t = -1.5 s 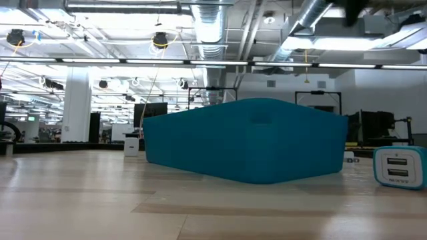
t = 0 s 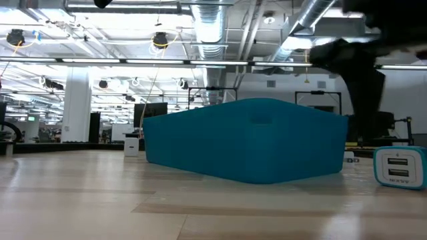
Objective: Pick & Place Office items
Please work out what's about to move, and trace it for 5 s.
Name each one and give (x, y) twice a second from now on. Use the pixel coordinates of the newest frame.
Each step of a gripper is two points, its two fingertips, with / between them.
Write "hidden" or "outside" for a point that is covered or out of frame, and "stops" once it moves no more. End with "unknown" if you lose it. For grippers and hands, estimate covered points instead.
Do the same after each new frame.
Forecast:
teal and white USB charger: (400, 167) (401, 163) (389, 100) (371, 11) hidden hidden hidden hidden hidden hidden hidden
robot's right gripper: outside/(371, 138) outside/(402, 179) outside (297, 23)/(291, 41) (221, 86)/(228, 97) (222, 127)/(230, 132) (218, 124)/(232, 130) (251, 82)/(259, 87) (304, 101)/(320, 103) (321, 126)/(342, 130) (325, 143)/(348, 151)

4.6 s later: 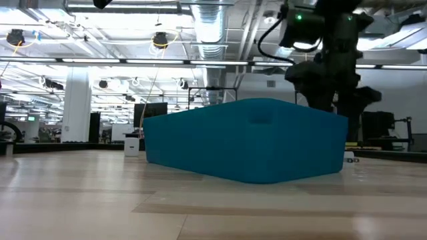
white charger with metal prongs: (344, 159) (344, 159) (346, 159) (349, 159) (330, 131) (291, 83) (280, 73) hidden hidden hidden hidden
robot's left gripper: outside outside outside outside outside outside outside (145, 2)/outside (143, 2)/outside (136, 13)/outside (103, 59)/(101, 51)
robot's right gripper: (320, 131)/(341, 137) (326, 144)/(348, 153) (319, 149)/(341, 157) (328, 168)/(348, 173) (321, 146)/(333, 150) (272, 60)/(281, 73) (272, 102)/(285, 111) (273, 130)/(286, 136) (278, 136)/(294, 142) (269, 99)/(288, 112) (289, 23)/(306, 41)

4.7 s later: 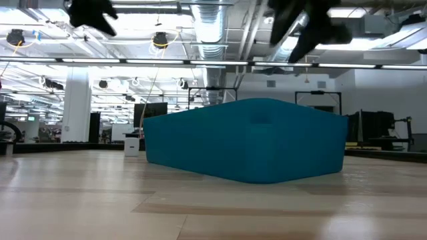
white USB-C power adapter: (131, 147) (131, 147) (132, 147) (133, 147) (135, 147) (149, 118) (209, 38) (246, 59) hidden hidden hidden
robot's left gripper: (118, 34)/(120, 17) (107, 83)/(97, 78) (142, 118)/(123, 124) (144, 134)/(126, 139) (141, 147)/(125, 150) (153, 129)/(149, 130) (208, 39)/(208, 27) (253, 77)/(258, 66) (257, 118)/(264, 108) (263, 115)/(284, 88) (207, 27)/(206, 4)
robot's right gripper: (272, 52)/(289, 68) (292, 24)/(310, 41) (296, 25)/(313, 42) (298, 7)/(314, 27) outside/(318, 17) outside/(318, 17) outside/(315, 18) outside/(313, 16) outside/(312, 14) outside/(316, 9) outside/(324, 6)

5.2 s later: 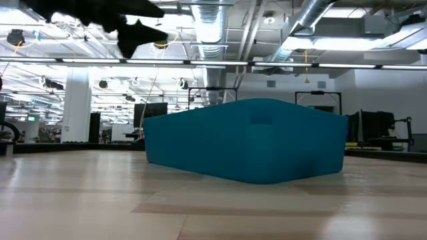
robot's left gripper: (169, 36)/(166, 15) (140, 47)/(132, 30) (125, 57)/(116, 43) (116, 62)/(105, 47) (114, 78)/(103, 65) (114, 98)/(104, 87) stops
robot's right gripper: outside/(326, 2) outside outside outside outside outside outside (318, 7)/(301, 27) (338, 35)/(320, 49) (345, 52)/(329, 63) (349, 50)/(333, 62)

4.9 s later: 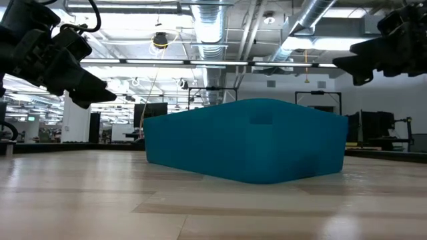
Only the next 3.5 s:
robot's right gripper: (349, 50)/(333, 62) (348, 59)/(332, 71) stops

